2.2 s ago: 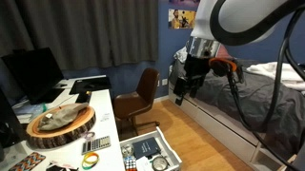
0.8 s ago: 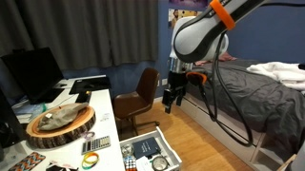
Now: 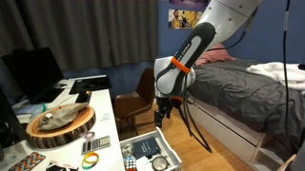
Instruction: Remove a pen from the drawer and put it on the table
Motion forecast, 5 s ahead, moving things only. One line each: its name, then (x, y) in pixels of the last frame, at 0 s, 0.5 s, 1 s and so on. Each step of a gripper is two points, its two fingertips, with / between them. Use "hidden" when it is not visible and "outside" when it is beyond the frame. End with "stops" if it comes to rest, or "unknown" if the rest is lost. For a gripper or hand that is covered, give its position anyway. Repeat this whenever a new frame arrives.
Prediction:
black pen: (162, 156) (162, 156) (162, 156) (162, 156) (162, 156) (162, 156) (162, 156) (162, 156) (161, 156) (156, 153) (150, 149)
gripper: (168, 118)/(160, 126) (173, 126)/(165, 135) (172, 126)/(164, 135) (166, 129)/(156, 136) (166, 136)/(156, 142) (164, 142)/(154, 148) (162, 147)/(156, 151) (161, 148)/(156, 151) (159, 150)/(158, 150) (152, 144)/(151, 145) (142, 135)/(141, 136)

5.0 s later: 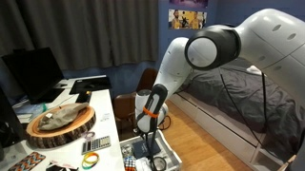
black pen: (150, 149) (144, 140) (144, 139) (137, 133) (123, 122) (114, 125) (109, 136) (108, 141) (109, 143) (109, 145) (104, 143)
gripper: (142, 135)/(141, 136) (140, 130)/(138, 131) (139, 132)/(138, 133) (133, 127)/(131, 128) (117, 112)/(116, 113) (107, 115)/(106, 116) (103, 129)/(101, 131) (101, 131)/(100, 133) (102, 133)/(100, 135) (100, 137)/(98, 139) (99, 137)/(98, 139)

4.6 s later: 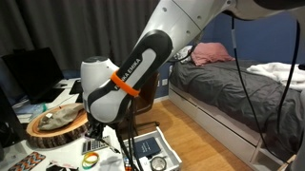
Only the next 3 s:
black pen: (109, 145) (102, 142) (96, 144) (91, 146) stops
gripper: (100, 137)/(98, 139) (99, 137)/(97, 140) (94, 140)/(93, 143) (88, 136)/(84, 144) (82, 127)/(71, 143) (85, 115)/(68, 129) (98, 103)/(79, 116)

